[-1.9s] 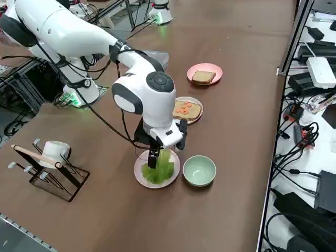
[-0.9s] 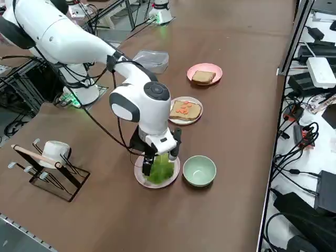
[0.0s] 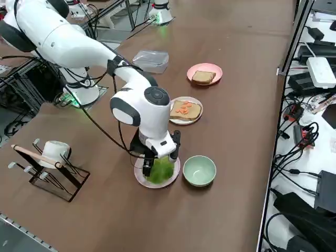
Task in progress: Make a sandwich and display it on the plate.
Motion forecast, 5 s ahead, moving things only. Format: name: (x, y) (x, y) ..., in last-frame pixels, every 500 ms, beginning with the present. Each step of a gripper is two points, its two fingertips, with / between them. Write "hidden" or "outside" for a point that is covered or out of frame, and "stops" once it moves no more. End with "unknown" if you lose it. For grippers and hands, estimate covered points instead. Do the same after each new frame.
green lettuce leaf: (159, 168) (158, 168) (157, 168) (155, 168) (168, 146) (181, 123) (190, 108) (195, 100) (198, 95) (194, 99) (190, 103)
gripper: (147, 175)/(151, 161) (147, 174)/(149, 167) (148, 171)/(148, 170) (145, 168)/(145, 167) (151, 149)/(151, 148) (169, 124)/(169, 124) (186, 108)/(186, 108) (193, 105)/(193, 104) (195, 98)/(195, 98) (189, 106)/(188, 106) (187, 108)/(186, 108)

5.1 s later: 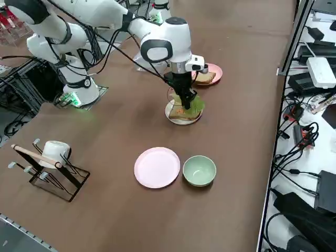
gripper: (187, 108)/(186, 107) (186, 109)/(186, 109) (187, 111)/(184, 109) (191, 112)/(179, 104) (197, 98)/(185, 87) (197, 86)/(193, 70) (205, 70)/(205, 53) (207, 66)/(211, 51) (204, 69)/(212, 54) (200, 73)/(208, 58) (196, 79)/(203, 64)

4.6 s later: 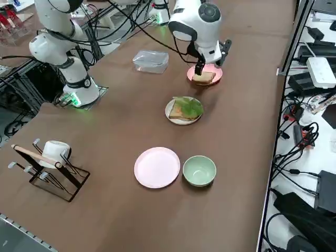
plain bread slice: (204, 77) (204, 77) (204, 77) (204, 77) (204, 77) (204, 77) (204, 77) (204, 77) (204, 77) (204, 72) (205, 62)
gripper: (199, 74)/(206, 59) (196, 81)/(202, 67) (195, 86)/(202, 72) (196, 89)/(203, 75) (197, 90)/(204, 77) (198, 89)/(204, 78) (199, 87)/(203, 78) (200, 85)/(202, 80) (201, 81)/(202, 80) (202, 76)/(202, 75) (205, 67)/(205, 66)

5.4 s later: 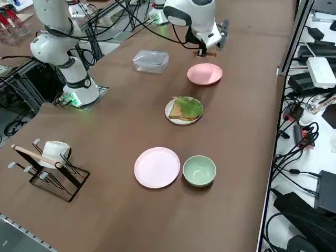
plain bread slice: (205, 53) (195, 62) (185, 72) (179, 81) (179, 89) (179, 93) (180, 97) (182, 99) (184, 101) (187, 103) (189, 104)
gripper: (204, 54)/(204, 53) (195, 50)/(195, 49) (192, 61)/(192, 60) (189, 79)/(189, 78) (190, 81)/(189, 80) (191, 84)/(191, 83) (191, 90)/(190, 89) (192, 92)/(191, 91) (192, 94)/(191, 93) (194, 97)/(189, 91) (201, 99)/(186, 85)

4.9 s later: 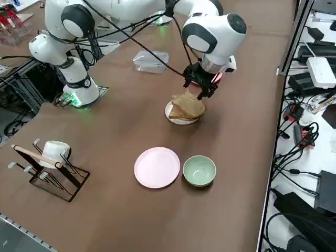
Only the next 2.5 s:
gripper: (199, 99)/(186, 86) (203, 96)/(188, 84) (208, 86)/(194, 72) (205, 60)/(199, 45) (193, 42)/(196, 27) (178, 38)/(185, 26)

